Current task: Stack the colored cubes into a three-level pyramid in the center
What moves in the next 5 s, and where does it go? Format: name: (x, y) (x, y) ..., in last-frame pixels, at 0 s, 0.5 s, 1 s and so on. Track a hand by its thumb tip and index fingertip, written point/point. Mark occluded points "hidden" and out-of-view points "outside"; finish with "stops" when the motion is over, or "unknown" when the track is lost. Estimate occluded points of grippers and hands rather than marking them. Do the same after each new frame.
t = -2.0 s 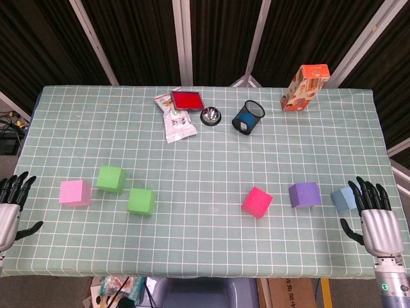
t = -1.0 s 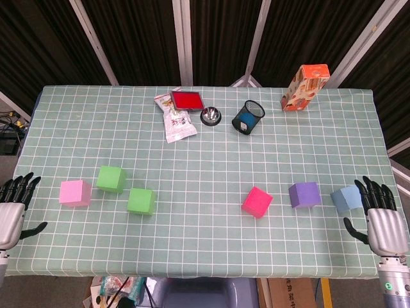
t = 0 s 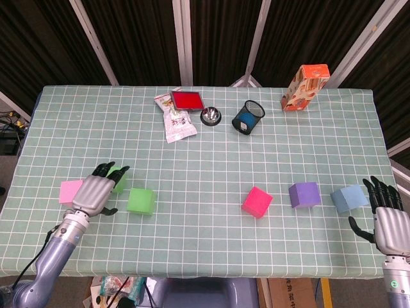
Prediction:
green cube: (142, 201) (142, 201) (142, 201) (145, 200) (164, 184) (186, 168) (199, 167) stops
left robot hand: (117, 210)/(129, 167) (132, 213)/(148, 173) (138, 214)/(154, 174) (142, 211)/(157, 172) (160, 196)/(172, 155) (185, 179)/(195, 140) (199, 178)/(209, 139) (202, 177)/(213, 139) (198, 177)/(210, 140) (198, 178)/(209, 138) (129, 182)/(131, 137)
right robot hand: (350, 218)/(364, 180) (351, 218)/(366, 180) (351, 217)/(366, 179) (351, 217)/(366, 179) (350, 217)/(365, 180) (350, 217)/(366, 180) (352, 217)/(368, 180) (352, 217)/(369, 180) (353, 217)/(370, 180) (356, 218)/(373, 181) (360, 215)/(378, 178)

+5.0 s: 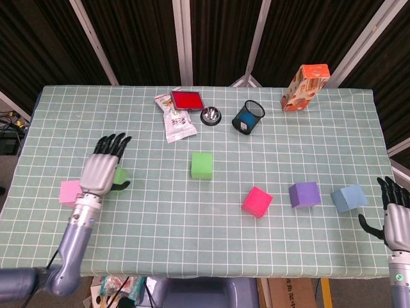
red cube: (257, 202) (257, 202) (257, 202) (257, 202) (257, 202) (260, 199) (262, 194) (262, 193) (260, 183) (254, 172) (245, 168)
left robot hand: (129, 182)/(131, 137) (71, 207)/(61, 162) (67, 204)/(54, 159) (66, 203)/(52, 158) (67, 203)/(53, 158) stops
right robot hand: (360, 215)/(378, 178) (341, 207)/(352, 168) (280, 205)/(280, 167) (250, 208)/(250, 171) (252, 211)/(253, 175) (260, 209)/(262, 174) (265, 204)/(266, 170) (266, 202)/(265, 168) (264, 193)/(263, 158) (258, 181)/(256, 147) (249, 177)/(247, 143)

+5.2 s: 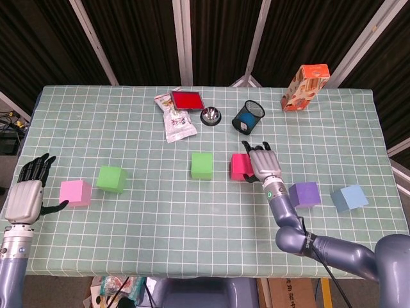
red cube: (242, 167) (235, 166) (230, 166) stops
right robot hand: (245, 175)/(243, 142) (238, 174)/(236, 141) (233, 174)/(231, 141) (232, 173)/(231, 141) (230, 175)/(228, 142) (229, 174)/(228, 142) (229, 174)/(227, 141) (229, 175)/(227, 142) (230, 176)/(228, 142) (236, 178)/(236, 145) (240, 182)/(240, 149)

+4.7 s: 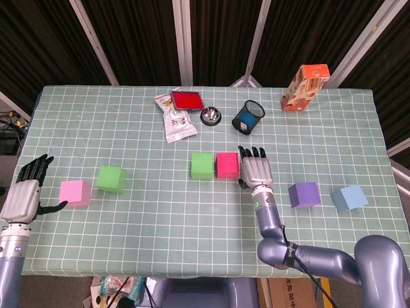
left robot hand: (67, 202)/(53, 157) (68, 202)/(55, 158) (68, 202)/(55, 157) (68, 202)/(55, 158) (68, 202)/(54, 158) (68, 202)/(54, 158) (68, 202)/(54, 158) (67, 202)/(54, 158) (67, 199)/(54, 153) (65, 195)/(50, 146) (65, 194)/(50, 145)
right robot hand: (240, 180)/(240, 146) (240, 184)/(240, 151) (236, 185)/(236, 153) (234, 187)/(234, 154) (231, 188)/(232, 154) (230, 189)/(230, 155) (230, 188)/(230, 154) (234, 187)/(233, 153) (254, 186)/(253, 151) (279, 196)/(279, 160) (300, 203)/(298, 168)

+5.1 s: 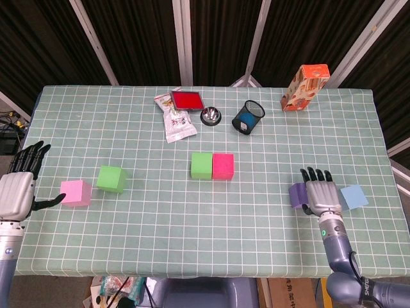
purple cube: (305, 195) (305, 195) (304, 195) (299, 192) (297, 191) (293, 192) (292, 191) (291, 190) (287, 186) (274, 176) (262, 166)
right robot hand: (304, 205)/(302, 169) (309, 206)/(307, 172) (311, 206)/(310, 173) (304, 202)/(304, 169) (303, 202)/(303, 168) (299, 205)/(297, 171) (297, 203)/(294, 169) (293, 203)/(290, 169) (287, 198)/(286, 162) (273, 187)/(276, 153) (259, 175)/(264, 143)

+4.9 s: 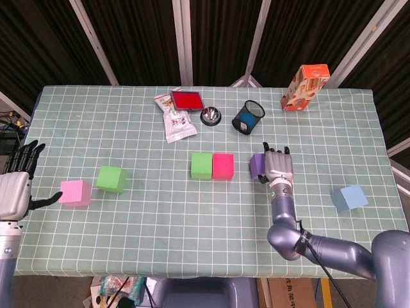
purple cube: (262, 166) (261, 166) (258, 167) (256, 167) (257, 168) (255, 169) (251, 167) (249, 168) stops
right robot hand: (259, 176)/(264, 143) (257, 175)/(263, 142) (254, 177)/(259, 145) (253, 181)/(256, 149) (256, 178)/(258, 146) (255, 177)/(257, 144) (250, 176)/(253, 142) (247, 176)/(249, 142) (245, 175)/(248, 142) stops

